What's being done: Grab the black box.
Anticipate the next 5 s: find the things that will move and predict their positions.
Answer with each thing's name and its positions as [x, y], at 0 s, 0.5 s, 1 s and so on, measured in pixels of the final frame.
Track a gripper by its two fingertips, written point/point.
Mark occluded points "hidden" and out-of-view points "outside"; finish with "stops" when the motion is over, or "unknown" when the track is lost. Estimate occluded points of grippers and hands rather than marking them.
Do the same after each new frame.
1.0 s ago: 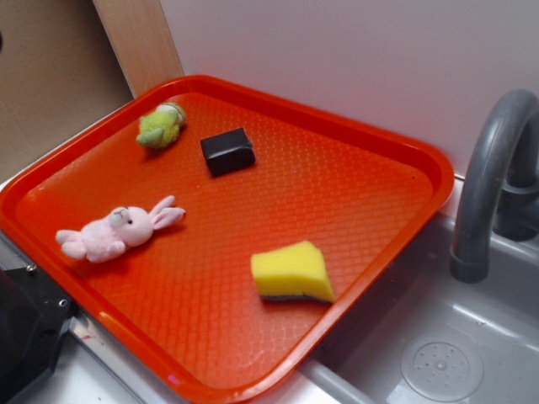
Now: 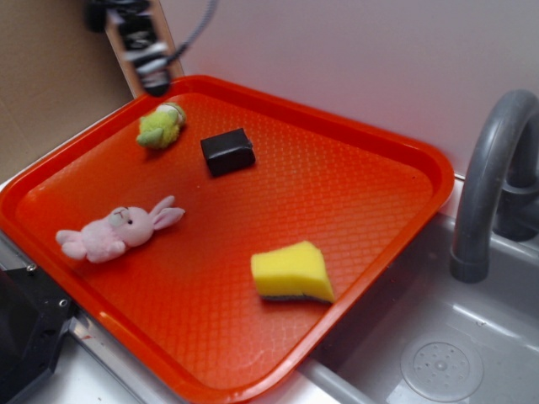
black box: [227, 151] [227, 151] [227, 151] [228, 151] [229, 151] [230, 151] [233, 151] [228, 156] [229, 153] [184, 102] [141, 45]
robot's right gripper: [146, 58]/[158, 85] [207, 81]/[222, 110] [193, 154]/[204, 186] [196, 132]/[209, 162] [195, 77]/[208, 104] [218, 110]/[235, 138] [228, 132]/[242, 158] [226, 151]/[238, 179] [234, 151]/[243, 174] [206, 123]/[214, 143] [99, 0]/[125, 6]

